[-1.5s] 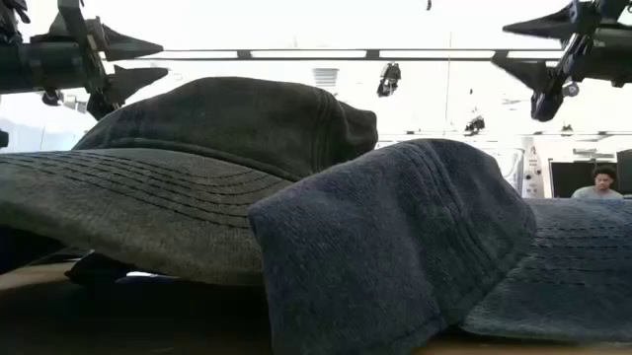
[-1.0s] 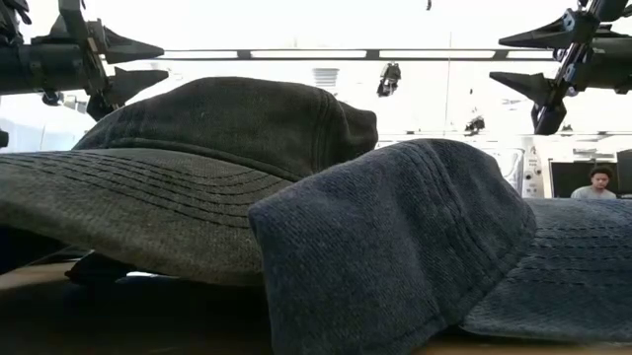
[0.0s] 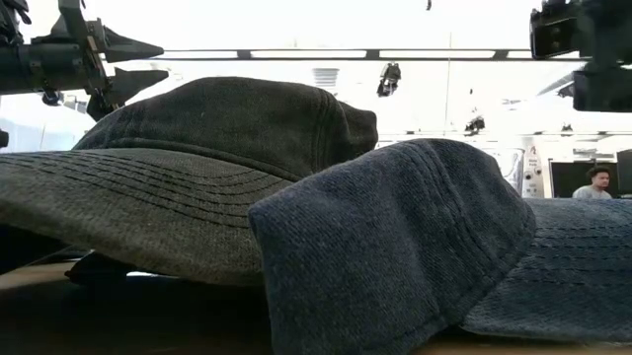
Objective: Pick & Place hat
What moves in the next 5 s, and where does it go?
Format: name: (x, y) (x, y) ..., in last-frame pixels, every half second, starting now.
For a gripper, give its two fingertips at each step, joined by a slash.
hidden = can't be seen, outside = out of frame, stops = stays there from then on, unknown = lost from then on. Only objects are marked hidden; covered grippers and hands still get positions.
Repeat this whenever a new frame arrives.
dark gray baseball cap: hidden hidden hidden hidden hidden hidden hidden hidden (452, 10) (463, 87) (451, 144)
robot's right gripper: (607, 70)/(603, 105) outside outside outside outside outside outside outside outside (452, 51)/(452, 51) (438, 98)/(438, 98)

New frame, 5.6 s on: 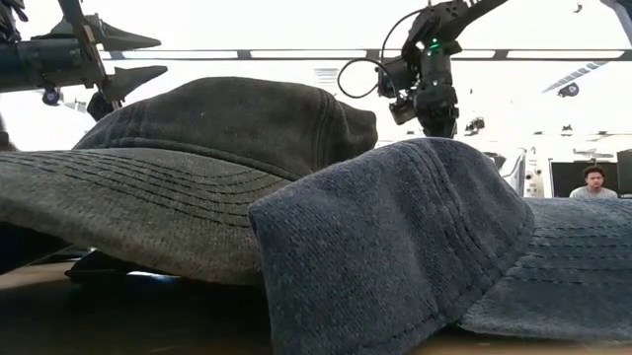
olive green baseball cap: (183, 179) (183, 179) (183, 179) (183, 179) (183, 179) (183, 179) (158, 188) (134, 201) (136, 217) stops
blue denim baseball cap: (439, 248) (439, 248) (439, 248) (439, 248) (439, 248) (439, 248) (407, 232) (379, 186) (383, 64) (335, 57) (291, 136)
robot's left gripper: (164, 68)/(159, 46) (158, 48)/(151, 23) (156, 42)/(147, 17) (170, 53)/(164, 25) (180, 49)/(177, 12) (163, 54)/outside (168, 165)/(149, 113) (208, 111)/(196, 66) (155, 19)/outside outside (133, 25)/(137, 5)
robot's right gripper: (439, 164)/(440, 165) (423, 123)/(424, 130) (431, 94)/(428, 104) (500, 45)/(505, 87) outside (599, 188)/(625, 241) (504, 165)/(518, 219) (440, 83)/(440, 85) outside (365, 9)/(366, 9) (297, 109)/(298, 109)

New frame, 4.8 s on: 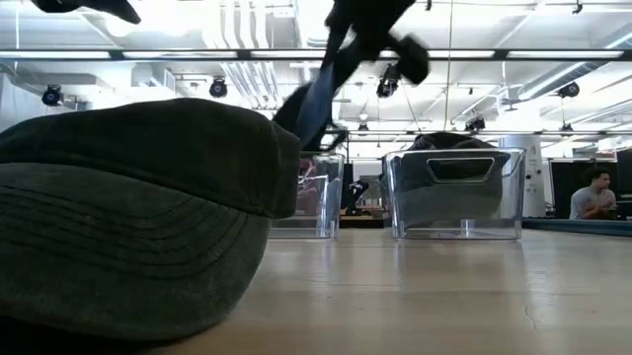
olive green baseball cap: (136, 217) (136, 217) (136, 217) (136, 217) (136, 217) (145, 219) (156, 223) (168, 225) (176, 224) stops
blue denim baseball cap: (308, 114) (265, 170) (261, 189) (262, 191) (263, 192) (263, 192) (263, 192) hidden hidden hidden hidden
blue denim baseball cap: hidden hidden hidden hidden hidden hidden hidden (76, 130) (213, 35) (264, 104) (260, 149)
clear plastic bin: (279, 194) (257, 194) (248, 193) (249, 193) (250, 193) (250, 193) (250, 193) hidden hidden hidden hidden
robot's left gripper: (138, 18)/outside (130, 33)/(133, 18) (131, 63)/(135, 48) (148, 69)/(155, 50) (13, 79)/outside outside outside outside (223, 12)/(223, 12) (257, 99)/(257, 99) (251, 143)/(251, 142)
robot's right gripper: (323, 71)/(324, 72) (274, 137)/(275, 137) (254, 158)/(270, 166) (244, 102)/(272, 121) (327, 53)/(340, 80) (317, 48)/(336, 79) (338, 27)/(356, 66) (357, 26)/(373, 51) outside/(386, 20) outside/(392, 3) (388, 23)/(410, 43)

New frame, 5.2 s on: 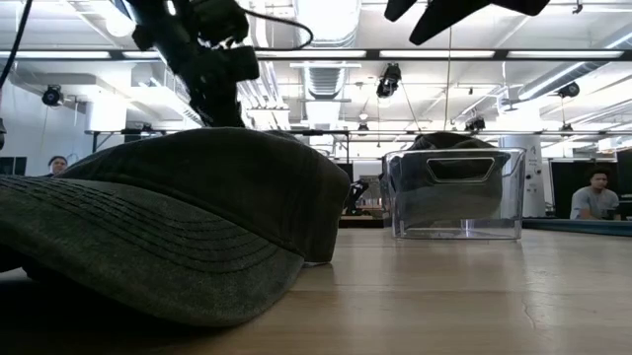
olive green baseball cap: (176, 224) (176, 224) (176, 224) (183, 224) (201, 224) (217, 220) (276, 176) (407, 29) (463, 26) (456, 116) (445, 152)
robot's left gripper: (251, 140)/(251, 136) (212, 47)/(201, 24) (68, 52)/outside (46, 189)/outside (104, 171)/(54, 143) (112, 154)/(63, 116) outside outside outside outside (246, 38)/(258, 14)
robot's right gripper: (389, 20)/(410, 41) outside/(386, 26) (341, 28)/(315, 46) (285, 96)/(258, 102) (257, 104)/(234, 101) (289, 219)/(267, 206) (326, 151)/(325, 151) outside (504, 7)/(503, 7) (482, 93)/(481, 93) (462, 139)/(462, 139)

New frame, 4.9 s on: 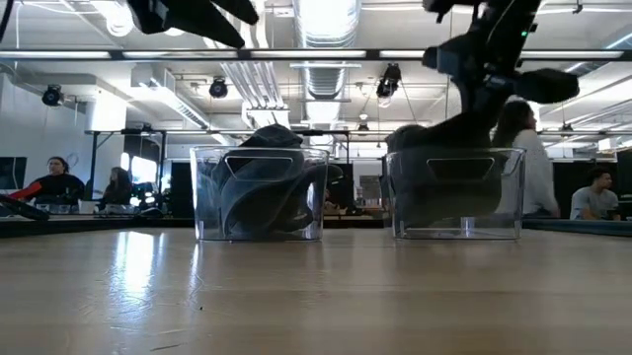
dark gray baseball cap: (446, 187) (440, 194) stops
clear plastic bin: (455, 193) (447, 193) (440, 193) (446, 193) stops
robot's left gripper: (239, 39)/(252, 16) (253, 34)/(264, 9) (260, 31)/(270, 1) (254, 15)/outside outside outside outside outside outside (159, 58)/(137, 28) (150, 118)/(133, 92)
robot's right gripper: (467, 130)/(466, 130) (471, 166)/(470, 166) (461, 146)/(449, 140) (477, 126)/(459, 118) (487, 98)/(475, 98) (543, 25)/(528, 43) outside outside/(489, 0) outside/(510, 14) (522, 18)/(504, 44) (515, 48)/(499, 67)

